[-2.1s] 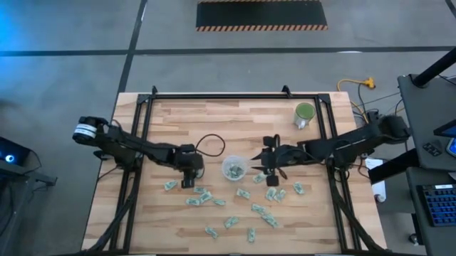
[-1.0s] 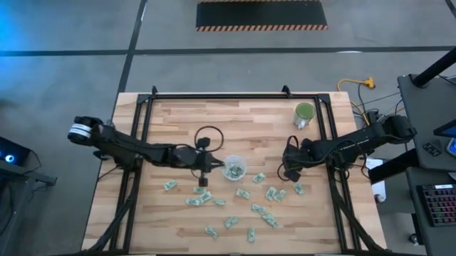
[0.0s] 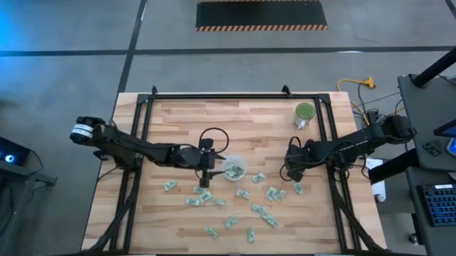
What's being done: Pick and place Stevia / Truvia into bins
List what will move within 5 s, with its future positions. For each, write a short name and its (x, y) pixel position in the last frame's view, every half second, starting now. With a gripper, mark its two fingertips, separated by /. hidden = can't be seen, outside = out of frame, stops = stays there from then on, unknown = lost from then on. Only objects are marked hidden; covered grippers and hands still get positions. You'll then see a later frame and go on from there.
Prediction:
green sweetener packet: hidden hidden hidden hidden hidden hidden (262, 163) (252, 165) (242, 168) (236, 170) (236, 170)
robot's left gripper: (225, 159)/(225, 170) (213, 159)/(213, 170) (206, 159)/(206, 169) (205, 159)/(205, 170) (205, 159)/(205, 170) (205, 159)/(205, 170) (203, 160)/(203, 170) (187, 164)/(189, 173) (177, 169)/(181, 177) (170, 177)/(174, 186) (171, 181)/(173, 185)
robot's right gripper: (296, 163)/(298, 160) (295, 164)/(295, 163) (279, 168)/(279, 168) (281, 166)/(282, 162) (283, 167)/(284, 164) (279, 165)/(279, 165) (253, 160)/(253, 160) (237, 168)/(237, 168) (241, 167)/(240, 163) (245, 166)/(244, 160) (248, 166)/(248, 161)

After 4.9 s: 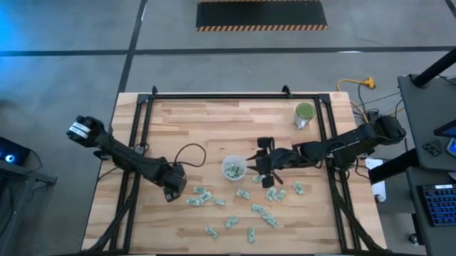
green sweetener packet: (298, 188) (298, 188) (298, 188) (298, 188) hidden hidden hidden hidden hidden (252, 165) (241, 166)
robot's left gripper: (170, 179)/(173, 186) (178, 180)/(178, 181) (221, 167)/(221, 168) (230, 164)/(230, 164) (235, 168)/(234, 172) (236, 162)/(235, 171) (236, 160)/(235, 170) (226, 155)/(225, 165) (200, 171)/(200, 180) (198, 178)/(198, 187) (197, 179)/(197, 188)
robot's right gripper: (247, 166)/(247, 160) (257, 166)/(256, 162) (279, 167)/(279, 164) (292, 175)/(294, 173) (295, 181)/(297, 180) (297, 185)/(300, 182) (295, 188)/(299, 184) (294, 186)/(295, 186) (273, 169)/(273, 169) (249, 165)/(249, 165) (240, 164)/(240, 163)

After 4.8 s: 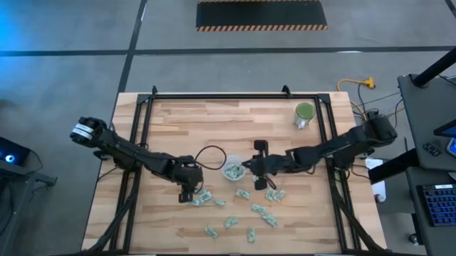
green sweetener packet: (200, 190) (200, 190) (199, 190) (197, 189) hidden (216, 163) (229, 167) stops
green sweetener packet: (259, 178) (259, 178) (259, 178) (259, 178) (259, 178) (259, 178) (259, 178) (259, 177) (259, 177) (250, 154) (242, 162)
robot's left gripper: (197, 179)/(197, 188) (197, 178)/(197, 187) (200, 185)/(199, 193) (198, 186)/(198, 189) (194, 165)/(194, 165) (218, 157)/(218, 157) (227, 158)/(227, 164) (221, 154)/(222, 162) (212, 153)/(213, 161) (197, 163)/(198, 170) (202, 173)/(202, 180)
robot's right gripper: (242, 164)/(242, 164) (238, 166)/(238, 161) (254, 163)/(254, 157) (269, 165)/(270, 160) (273, 172)/(274, 169) (263, 178)/(263, 173) (262, 179)/(261, 172) (260, 182)/(259, 175) (260, 176)/(260, 176) (257, 160)/(257, 160) (239, 165)/(239, 165)

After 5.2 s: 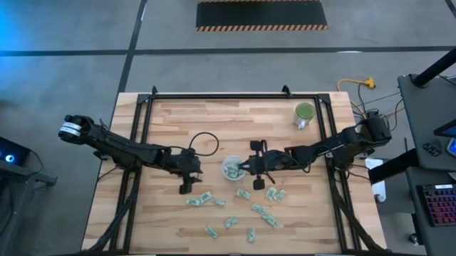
green sweetener packet: (219, 202) (219, 202) (219, 202) (221, 196) (223, 189) (225, 181) (228, 177) (231, 172) (234, 169) stops
robot's left gripper: (202, 173)/(202, 180) (213, 191)/(211, 198) (219, 197)/(215, 203) (218, 198)/(215, 204) (216, 200)/(216, 200) (225, 182)/(225, 183) (228, 162)/(228, 163) (231, 159)/(231, 168) (216, 153)/(216, 164) (211, 152)/(211, 163) (210, 152)/(211, 163)
robot's right gripper: (238, 167)/(238, 166) (243, 169)/(243, 161) (257, 165)/(257, 159) (258, 164)/(258, 159) (258, 164)/(258, 159) (261, 164)/(261, 160) (261, 165)/(262, 161) (256, 182)/(255, 177) (251, 197)/(250, 191) stops

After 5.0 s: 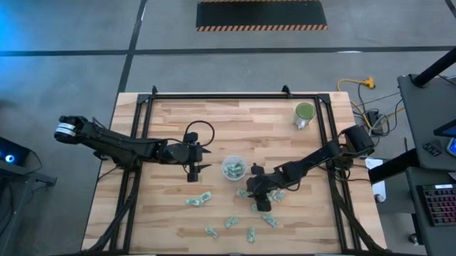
green sweetener packet: (243, 193) (242, 192) hidden hidden hidden (238, 166) stops
green sweetener packet: (205, 197) (205, 197) (205, 197) (205, 197) (205, 197) (205, 197) (205, 197) (205, 197) (206, 196) (210, 189) (216, 173)
robot's left gripper: (210, 152)/(211, 163) (210, 152)/(211, 163) (207, 153)/(208, 164) (207, 164)/(206, 174) (204, 168)/(203, 179) (202, 173)/(201, 183) (207, 190)/(204, 200) (205, 191)/(202, 201) (204, 192)/(202, 200) (203, 196)/(202, 197) (215, 168)/(215, 168)
robot's right gripper: (248, 196)/(247, 192) (247, 195)/(247, 194) (268, 172)/(268, 172) (244, 161)/(244, 161) (238, 164)/(238, 164) (242, 167)/(242, 161) (251, 167)/(251, 161) stops

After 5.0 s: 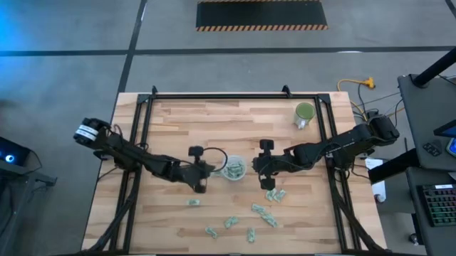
green sweetener packet: (216, 173) (216, 172) (216, 171) (218, 173) (223, 168) (228, 162) (231, 160) (231, 163) (232, 166) stops
robot's left gripper: (215, 168)/(215, 168) (216, 169)/(216, 169) (213, 163)/(213, 172) (216, 166)/(215, 175) (211, 171)/(211, 172) (215, 149)/(215, 149) (234, 162)/(234, 162) (234, 164)/(234, 167) (232, 159)/(231, 169) (218, 162)/(217, 173) (215, 161)/(215, 171)
robot's right gripper: (253, 166)/(253, 163) (255, 166)/(255, 163) (255, 166)/(254, 163) (255, 166)/(255, 163) (255, 166)/(255, 163) (258, 166)/(258, 162) (268, 164)/(269, 161) (268, 164)/(269, 161) (269, 169)/(270, 166) (272, 188)/(271, 185) (273, 191)/(273, 188)

